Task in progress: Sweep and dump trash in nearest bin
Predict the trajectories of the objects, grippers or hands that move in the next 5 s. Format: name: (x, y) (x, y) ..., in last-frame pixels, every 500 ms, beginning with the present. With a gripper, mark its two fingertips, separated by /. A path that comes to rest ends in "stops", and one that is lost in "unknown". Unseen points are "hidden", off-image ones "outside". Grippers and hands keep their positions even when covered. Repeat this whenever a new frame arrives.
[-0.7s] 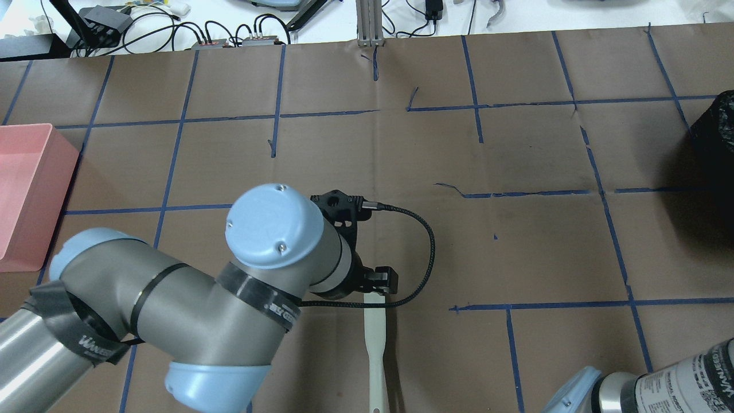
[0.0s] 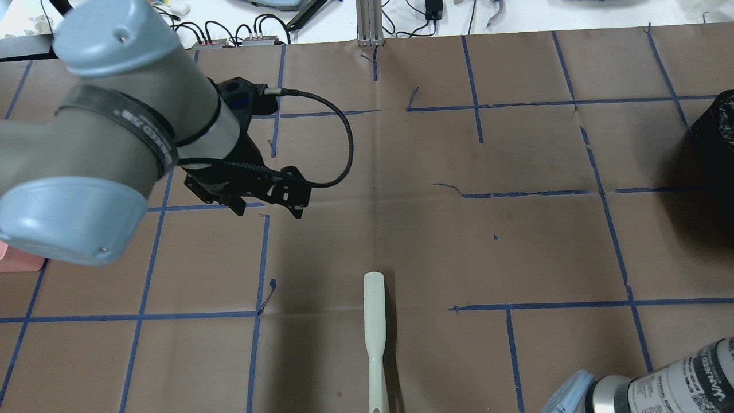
pale green dustpan: hidden hidden hidden hidden hidden (705, 34) (630, 28) (512, 30) (430, 53) (391, 91) (377, 125)
robot's left gripper: (245, 211)/(297, 213) (205, 188)/(265, 186) (185, 189)/(244, 193) (190, 199)/(248, 203) (185, 199)/(244, 200) (183, 201)/(243, 202) (183, 202)/(243, 204) (183, 188)/(243, 190) (179, 191)/(240, 191) (175, 191)/(235, 187) (164, 185)/(219, 191)
robot's right gripper: outside outside outside outside outside outside (725, 8)/outside (573, 42)/(580, 24) (476, 84)/(487, 71) (427, 132)/(441, 125) (397, 169)/(412, 165)

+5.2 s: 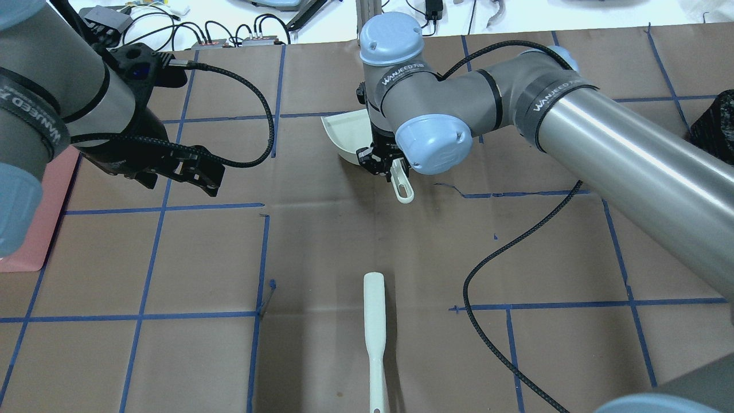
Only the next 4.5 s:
robot's left gripper: (158, 183)/(214, 190) (155, 169)/(213, 177) (136, 169)/(197, 177) (148, 171)/(210, 176) (167, 175)/(227, 179) (172, 175)/(233, 178) stops
robot's right gripper: (390, 179)/(405, 175) (383, 179)/(397, 177) (370, 179)/(384, 177) (370, 182)/(384, 181) (369, 180)/(384, 179) (359, 164)/(400, 161) (396, 138)/(444, 134) (477, 120)/(531, 111) (530, 133)/(589, 125) (527, 144)/(589, 139)

